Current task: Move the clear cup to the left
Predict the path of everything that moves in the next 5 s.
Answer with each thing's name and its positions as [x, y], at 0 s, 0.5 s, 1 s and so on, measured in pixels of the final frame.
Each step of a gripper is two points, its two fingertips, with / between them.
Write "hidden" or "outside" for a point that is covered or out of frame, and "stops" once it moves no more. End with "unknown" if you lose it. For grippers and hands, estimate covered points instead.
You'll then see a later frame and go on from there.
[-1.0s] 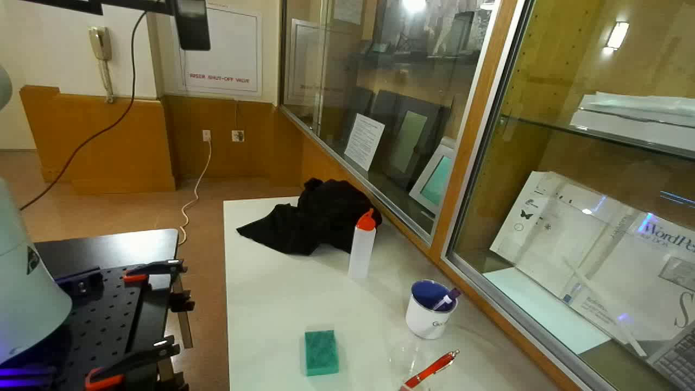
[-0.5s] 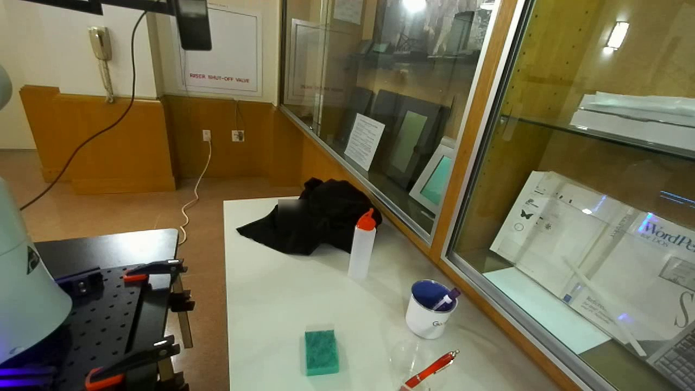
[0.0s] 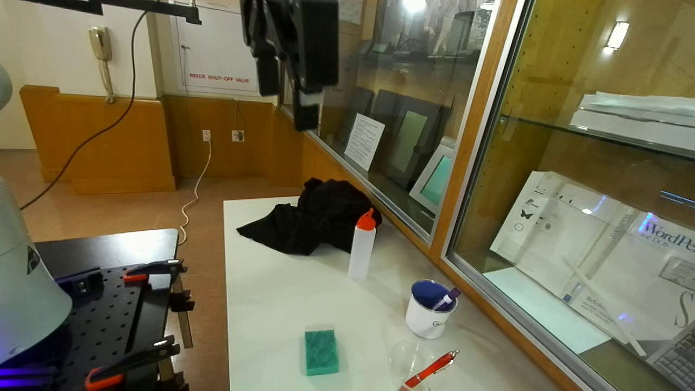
clear plastic cup: [418, 373] [418, 373] [418, 373] [418, 373] [418, 373] [418, 373] [418, 373] [418, 372] [420, 372] [423, 375] [409, 348]
red pen: [429, 371] [429, 371] [429, 371] [429, 371] [429, 371] [429, 371] [429, 371] [429, 371] [430, 371] [435, 378] [421, 349]
gripper: [308, 126]/[273, 95] [366, 218]/[323, 183] [364, 257]/[323, 217] [398, 289]/[358, 252] [405, 330]/[368, 293] [416, 359]/[378, 321] [420, 362]/[382, 329] [411, 365]/[387, 344] [404, 359]/[400, 355] [408, 360]/[405, 358] [400, 345]/[398, 344]

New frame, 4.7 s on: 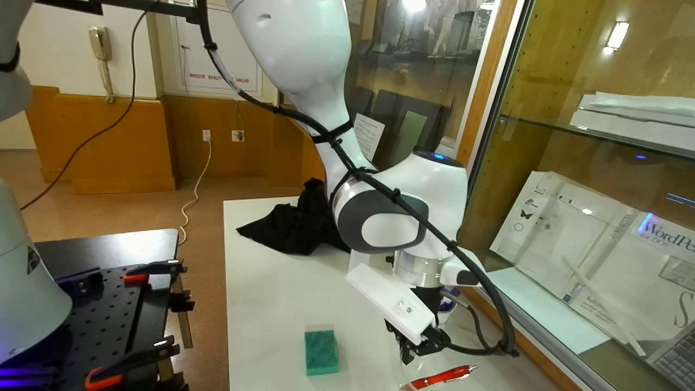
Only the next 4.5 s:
clear plastic cup: [426, 374] [394, 326] [362, 293] [330, 262] [302, 234] [303, 232] [295, 245] [293, 253] stops
red pen: [440, 378] [404, 324] [371, 289] [338, 256] [310, 227] [309, 226] [302, 242] [301, 248] [297, 247] [294, 247]
gripper: [409, 360]/[407, 358] [381, 318]/[378, 317] [332, 263]/[329, 263] [298, 234]/[296, 233] [289, 229]/[287, 229] [291, 227]/[289, 227] [282, 242]/[281, 242] [285, 252]/[280, 253] [288, 237]/[264, 237] [298, 215]/[265, 212]

